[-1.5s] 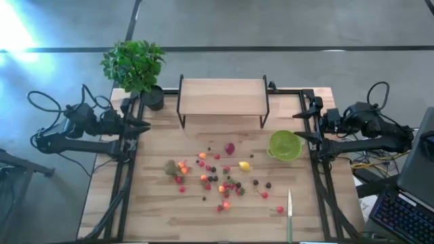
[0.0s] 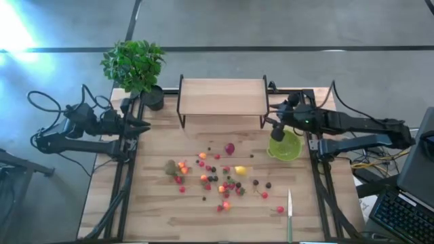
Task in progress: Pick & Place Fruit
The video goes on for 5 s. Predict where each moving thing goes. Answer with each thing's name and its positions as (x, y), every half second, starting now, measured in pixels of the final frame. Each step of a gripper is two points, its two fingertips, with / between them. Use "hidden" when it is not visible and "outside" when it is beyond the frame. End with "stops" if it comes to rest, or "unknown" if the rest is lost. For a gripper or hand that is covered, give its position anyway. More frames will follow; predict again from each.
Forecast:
robot's right gripper: (264, 116)/(269, 107) (277, 118)/(283, 108) (291, 121)/(297, 111) (289, 127)/(293, 118) (289, 129)/(294, 120) (287, 131)/(290, 122) (286, 133)/(289, 126) (284, 133)/(286, 125) (282, 137)/(284, 131) (280, 144)/(281, 139) (280, 157)/(280, 154)

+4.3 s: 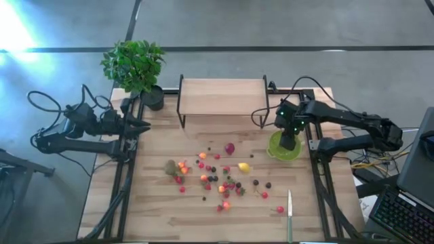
green colander: (285, 146) (285, 146) (285, 146) (285, 146) (285, 146) (285, 146) (285, 146) (285, 146) (285, 145) (287, 141) (291, 135)
robot's right gripper: (281, 140)/(282, 135) (280, 153)/(280, 150) (276, 158)/(276, 156) (272, 158)/(272, 157) (281, 162)/(281, 162) (279, 165)/(280, 159) (276, 162)/(278, 154) (280, 162)/(282, 154) (282, 161)/(284, 155) (283, 159)/(283, 159) (286, 153)/(286, 152)

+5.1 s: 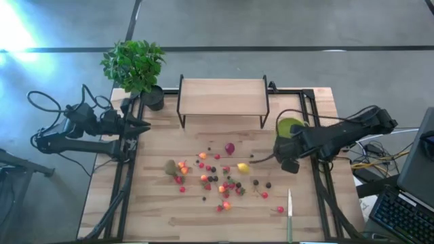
green colander: (292, 134) (281, 108) (262, 90) (242, 87) (232, 88) (229, 91) stops
robot's right gripper: (287, 150)/(287, 150) (277, 126)/(277, 126) (259, 108)/(259, 107) (239, 101)/(239, 101) (230, 106)/(230, 106) (230, 108)/(230, 108) (230, 109)/(229, 106) (230, 109)/(230, 102) (246, 125)/(246, 119) (256, 144)/(256, 142) (251, 109)/(251, 109)

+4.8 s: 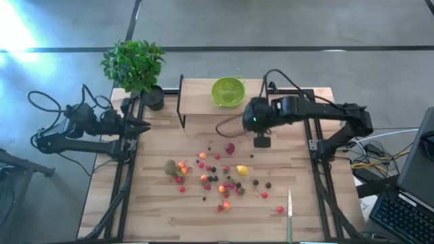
robot's right gripper: (250, 124)/(250, 124) (249, 98)/(249, 98) (243, 96)/(243, 96) (251, 109)/(251, 108) (248, 135)/(248, 135) (259, 158)/(259, 158) (252, 161)/(252, 159) (250, 160)/(252, 151) (249, 157)/(252, 148) (248, 158)/(251, 150) (248, 158)/(252, 151)

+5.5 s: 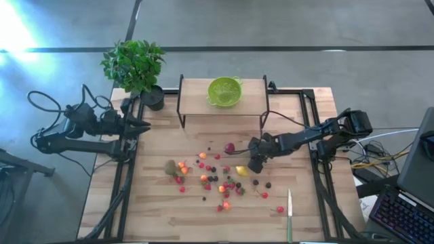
robot's right gripper: (250, 157)/(253, 153) (250, 156)/(251, 154) (250, 156)/(251, 155) (241, 156)/(242, 154) (227, 132)/(228, 130) (229, 92)/(230, 90) (230, 94)/(231, 92) (232, 96)/(233, 94) (232, 97)/(234, 93) (229, 93)/(233, 87) (228, 111)/(230, 104)

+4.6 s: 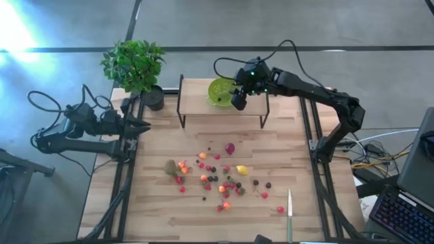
robot's right gripper: (229, 92)/(232, 85) (230, 119)/(230, 112) (245, 165)/(245, 161) (259, 185)/(259, 182) (258, 185)/(259, 177) (255, 185)/(259, 176) (253, 186)/(256, 178) (254, 185)/(258, 177) stops

